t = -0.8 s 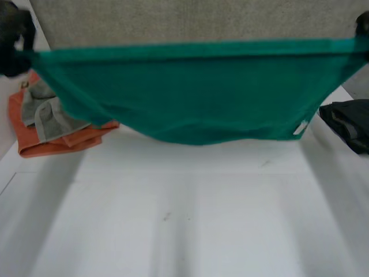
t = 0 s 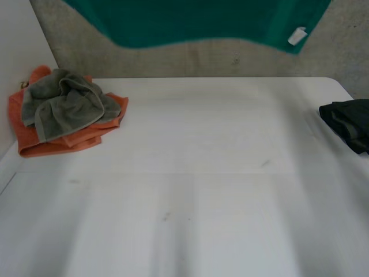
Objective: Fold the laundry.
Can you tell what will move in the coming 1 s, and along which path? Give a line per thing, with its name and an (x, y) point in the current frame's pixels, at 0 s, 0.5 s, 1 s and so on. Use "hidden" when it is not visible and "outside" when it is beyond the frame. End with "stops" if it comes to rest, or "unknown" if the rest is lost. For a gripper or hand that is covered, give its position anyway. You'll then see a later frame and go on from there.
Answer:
green towel: (196, 6) (195, 98) (202, 172)
robot's left hand: outside (81, 114) (56, 205)
robot's right hand: outside (315, 108) (366, 183)

